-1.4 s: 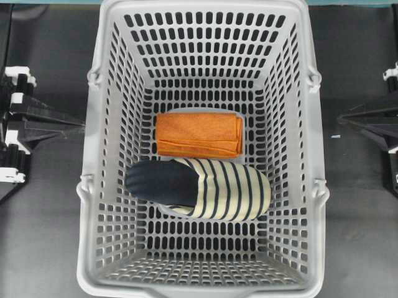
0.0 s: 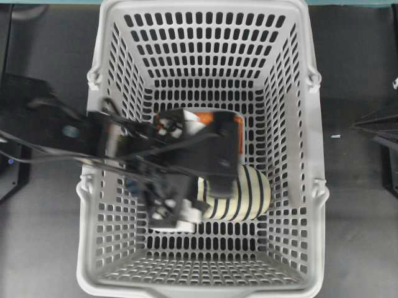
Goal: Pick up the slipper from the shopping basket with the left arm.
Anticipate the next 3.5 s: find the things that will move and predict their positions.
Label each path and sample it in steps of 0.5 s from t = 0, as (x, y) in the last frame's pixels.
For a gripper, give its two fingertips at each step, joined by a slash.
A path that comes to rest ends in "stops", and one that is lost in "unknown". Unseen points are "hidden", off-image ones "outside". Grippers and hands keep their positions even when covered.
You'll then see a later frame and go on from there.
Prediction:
striped slipper with navy insole: (198, 189) (198, 189) (198, 189) (201, 182) (201, 176) (200, 170) stops
left gripper: (192, 137)/(183, 216) (200, 153)/(196, 222) (198, 158)/(195, 216) (201, 148)/(200, 204) (201, 142)/(199, 198) (200, 136)/(198, 192) stops
right gripper: (353, 124)/(353, 128) (351, 127)/(351, 130) (351, 127)/(351, 131) (361, 124)/(361, 128) (363, 125)/(363, 128) stops

